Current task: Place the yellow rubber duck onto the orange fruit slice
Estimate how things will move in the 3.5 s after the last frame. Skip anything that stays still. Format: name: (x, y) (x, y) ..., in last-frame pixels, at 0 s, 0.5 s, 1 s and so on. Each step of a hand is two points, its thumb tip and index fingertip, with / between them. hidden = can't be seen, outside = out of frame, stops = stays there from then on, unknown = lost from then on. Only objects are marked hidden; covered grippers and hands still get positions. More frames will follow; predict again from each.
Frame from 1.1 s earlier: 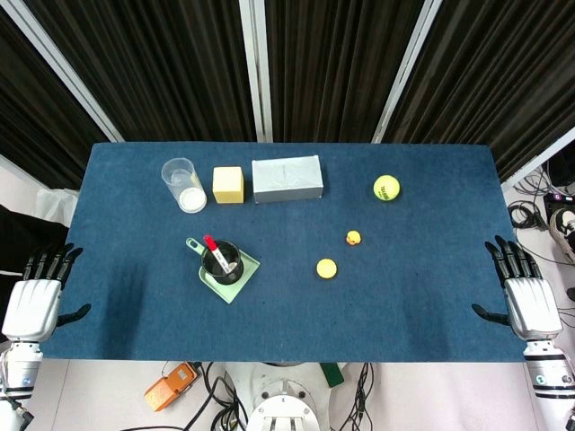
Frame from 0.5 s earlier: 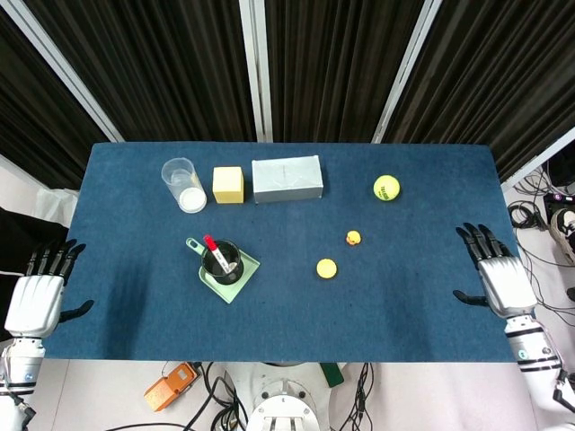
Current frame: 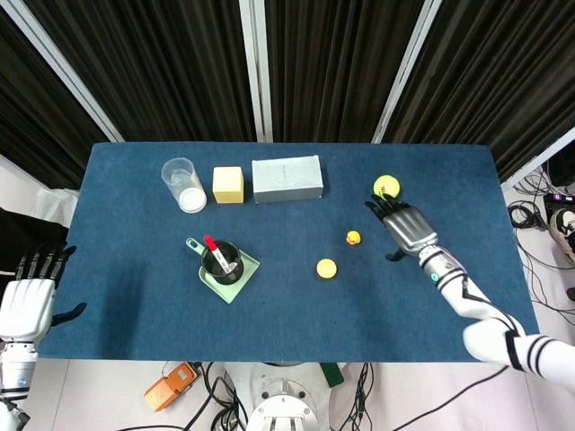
yellow rubber duck: (353, 238) (353, 238) (353, 238) (346, 239) (332, 251) (325, 265) stops
left robot hand: (85, 304)/(75, 247) (78, 307)/(66, 250) (77, 308)/(65, 251) (77, 308)/(65, 251) (77, 309)/(64, 252) (76, 310)/(63, 254) (76, 310)/(62, 255) (81, 306)/(68, 251)
right robot hand: (386, 257)/(366, 203) (357, 245)/(348, 223) (356, 244)/(349, 226) (348, 246)/(341, 229) (337, 257)/(327, 242) (333, 269)/(319, 251) (339, 266)/(318, 241) (424, 267)/(420, 215)

